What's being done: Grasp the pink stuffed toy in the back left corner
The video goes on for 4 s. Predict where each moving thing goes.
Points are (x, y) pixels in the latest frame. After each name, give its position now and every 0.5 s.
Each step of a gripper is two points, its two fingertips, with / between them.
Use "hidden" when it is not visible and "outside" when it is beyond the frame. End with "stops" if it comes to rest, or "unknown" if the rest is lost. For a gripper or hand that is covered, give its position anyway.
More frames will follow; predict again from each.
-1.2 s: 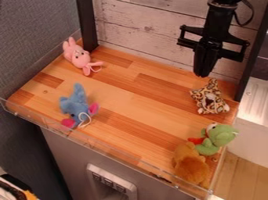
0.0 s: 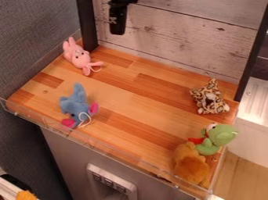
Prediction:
robot gripper: (122, 20)/(117, 34) (102, 23)/(96, 36) (90, 32)/(83, 46) (86, 44)/(79, 59) (82, 48)/(75, 63) (82, 52)/(76, 63) (82, 57)/(80, 64) (80, 59)/(77, 66) (78, 59)/(75, 66)

